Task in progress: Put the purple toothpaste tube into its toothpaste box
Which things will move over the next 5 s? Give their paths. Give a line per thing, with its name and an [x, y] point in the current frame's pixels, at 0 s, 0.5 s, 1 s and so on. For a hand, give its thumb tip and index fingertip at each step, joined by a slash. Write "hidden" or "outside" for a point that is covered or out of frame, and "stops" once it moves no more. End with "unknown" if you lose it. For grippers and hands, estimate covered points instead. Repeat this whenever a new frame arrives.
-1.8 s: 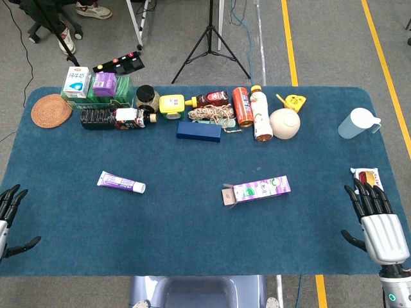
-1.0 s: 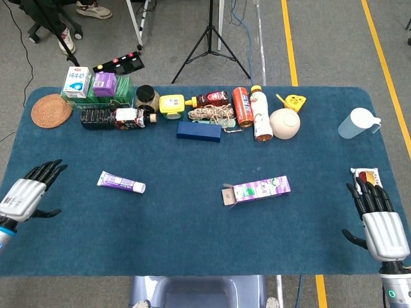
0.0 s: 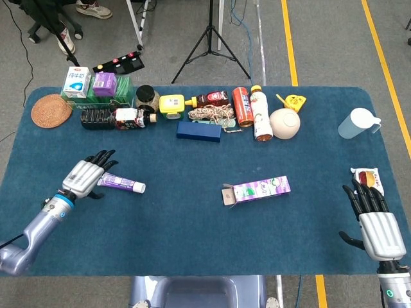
purple toothpaste tube: [121, 183] [121, 183] [121, 183] [122, 184] [121, 183] [105, 174] [91, 166] [83, 162] [78, 160] [82, 162] [104, 169]
purple toothpaste box: [259, 190] [259, 190] [259, 190] [259, 190] [259, 190] [259, 190] [259, 190] [259, 190] [259, 190] [250, 190] [234, 192]
left robot hand: [103, 195]/[118, 162] [110, 192]/[120, 164] [114, 191]/[122, 167] [116, 191]/[121, 173] [114, 190]/[118, 174] [98, 182]/[101, 165] [82, 175]/[83, 157] [75, 171]/[76, 154] [71, 169]/[72, 153] [74, 171]/[76, 155] [95, 177]/[97, 160]
right robot hand: [340, 232]/[343, 186] [338, 234]/[342, 187] [338, 234]/[343, 187] [339, 234]/[345, 186] [338, 234]/[341, 187] [320, 229]/[308, 186] [299, 219]/[280, 182] [280, 208]/[263, 174] [269, 202]/[256, 173] [257, 201]/[249, 177] [240, 204]/[234, 180]

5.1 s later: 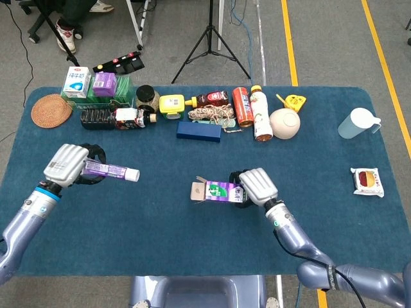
purple toothpaste tube: [110, 171] [136, 175] [151, 176] [158, 176] [165, 176] [173, 178] [179, 177] [180, 169] hidden hidden hidden
purple toothpaste box: [231, 193] [217, 187] [209, 185] [209, 185] [209, 184] [209, 183] [212, 180] [217, 175] [229, 165] [238, 176] [257, 181]
left robot hand: [101, 178]/[103, 162] [127, 183]/[131, 166] [143, 184]/[147, 167] [148, 184]/[152, 167] [154, 185]/[158, 168] [162, 187]/[166, 169] [165, 183]/[166, 158] [148, 169]/[145, 117] [100, 155]/[79, 104] [89, 162]/[73, 110] [81, 169]/[65, 120]
right robot hand: [236, 205]/[231, 180] [223, 200]/[218, 174] [215, 198]/[211, 172] [215, 198]/[211, 172] [214, 197]/[210, 172] [213, 196]/[210, 171] [215, 193]/[213, 168] [218, 190]/[218, 164] [227, 180]/[232, 153] [243, 189]/[241, 164] [266, 192]/[258, 165]

